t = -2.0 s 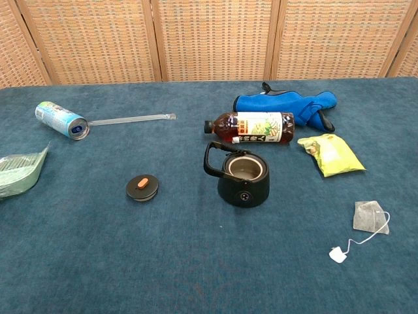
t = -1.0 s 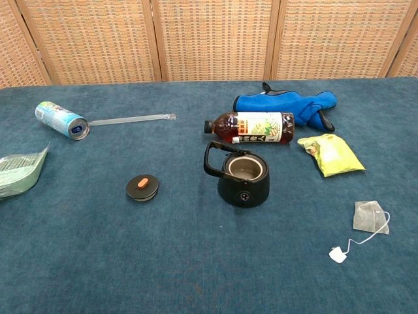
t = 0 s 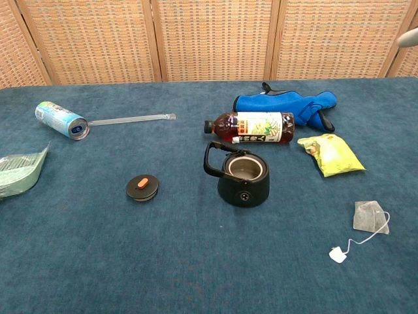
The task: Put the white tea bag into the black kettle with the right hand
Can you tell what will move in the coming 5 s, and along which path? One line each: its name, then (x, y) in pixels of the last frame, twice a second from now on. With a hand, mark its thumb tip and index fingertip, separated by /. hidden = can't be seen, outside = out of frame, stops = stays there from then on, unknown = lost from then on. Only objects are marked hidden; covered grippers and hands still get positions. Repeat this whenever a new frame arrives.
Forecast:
five-fingered robot hand: (417, 128)/(398, 43) (387, 163)/(308, 81) (367, 201)/(293, 151) (358, 215)/(301, 182) (346, 220)/(306, 200) (342, 238)/(309, 222) (342, 247)/(313, 233) (346, 256)/(322, 243) (349, 259)/(328, 246) (349, 258)/(329, 245) (355, 264)/(336, 251)

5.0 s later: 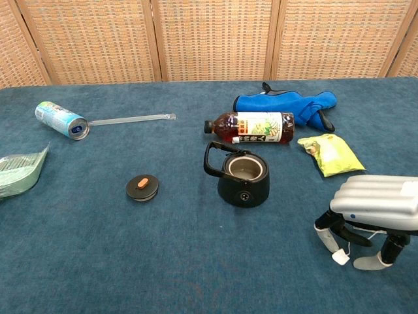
white tea bag with string and tag: (369, 220) (369, 221) (369, 221) (370, 220) (369, 216) (291, 204) (295, 175) (262, 160) (293, 152) (247, 164) (246, 166)
five-fingered robot hand: (355, 264)/(336, 251) (354, 264)/(343, 256) (351, 263)/(348, 258) (349, 248)/(350, 244) (346, 194)/(347, 190) (331, 138)/(335, 133) (315, 95)/(323, 89) (302, 71)/(310, 65) (285, 70)/(292, 64) (266, 88)/(272, 82) (266, 105)/(273, 99)

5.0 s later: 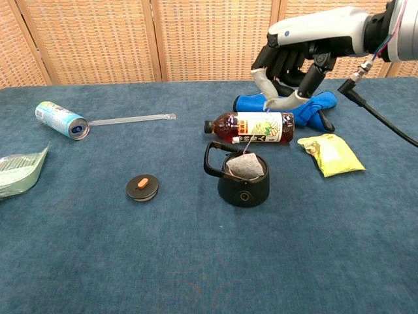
white tea bag with string and tag: (246, 166) (247, 166) (248, 167) (248, 167) (248, 169) (248, 169) (248, 169) (248, 170) (248, 171) (250, 173) (252, 173)
five-fingered robot hand: (266, 105)/(273, 99) (285, 144)/(290, 138) (296, 164)/(298, 159) (302, 168)/(304, 164) (314, 176)/(248, 128) (308, 171)/(253, 146) (300, 175)/(251, 162) (294, 179)/(248, 169) (294, 184)/(248, 173) (295, 181)/(248, 172) (297, 170)/(251, 156)

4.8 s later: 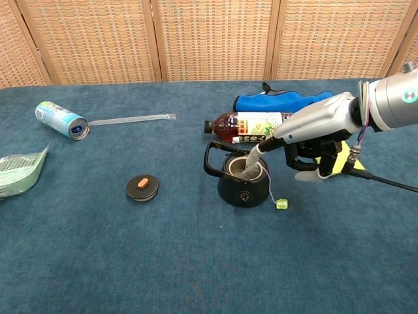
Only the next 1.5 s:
five-fingered robot hand: (295, 177)/(249, 165) (300, 159)/(254, 144) (336, 109)/(290, 80) (417, 75)/(395, 41)

